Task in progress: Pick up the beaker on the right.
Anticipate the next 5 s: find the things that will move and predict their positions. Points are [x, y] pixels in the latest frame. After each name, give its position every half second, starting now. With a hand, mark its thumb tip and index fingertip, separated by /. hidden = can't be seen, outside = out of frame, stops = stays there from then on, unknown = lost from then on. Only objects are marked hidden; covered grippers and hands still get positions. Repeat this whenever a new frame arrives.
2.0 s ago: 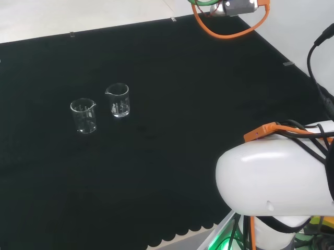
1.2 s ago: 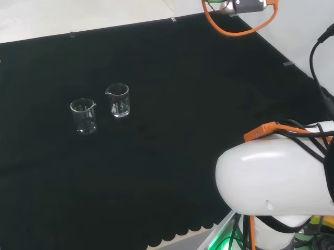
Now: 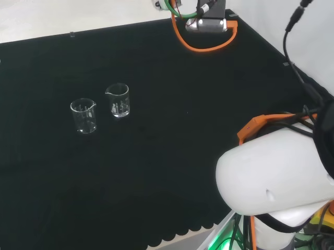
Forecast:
five-fingered robot hand: [154, 3]/[161, 0] [149, 19]/[154, 3] [145, 30]/[151, 14] [139, 40]/[146, 21] [137, 54]/[140, 33] [136, 60]/[138, 40] [136, 69]/[137, 48] [135, 78]/[135, 56] [133, 84]/[132, 63] [131, 88]/[129, 67] [129, 92]/[127, 70]

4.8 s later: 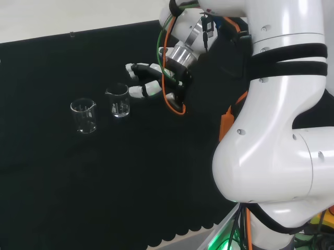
five-fingered robot hand: [130, 91]/[128, 69] [128, 94]/[126, 72] [128, 98]/[125, 74] [126, 101]/[123, 77] [122, 102]/[120, 79] [118, 103]/[117, 79] [117, 104]/[116, 80] [116, 104]/[115, 81] [114, 105]/[114, 82] [113, 106]/[112, 83] [113, 105]/[111, 85]

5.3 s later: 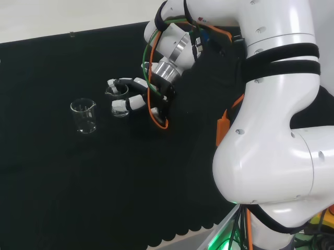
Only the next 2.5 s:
clear glass beaker: [119, 100] [119, 100] [126, 102] [126, 98] [125, 95] [124, 92]
five-fingered robot hand: [113, 105]/[111, 85] [113, 106]/[111, 87] [113, 105]/[112, 96] [112, 102]/[112, 92] [111, 98]/[111, 88] [110, 95]/[111, 85]

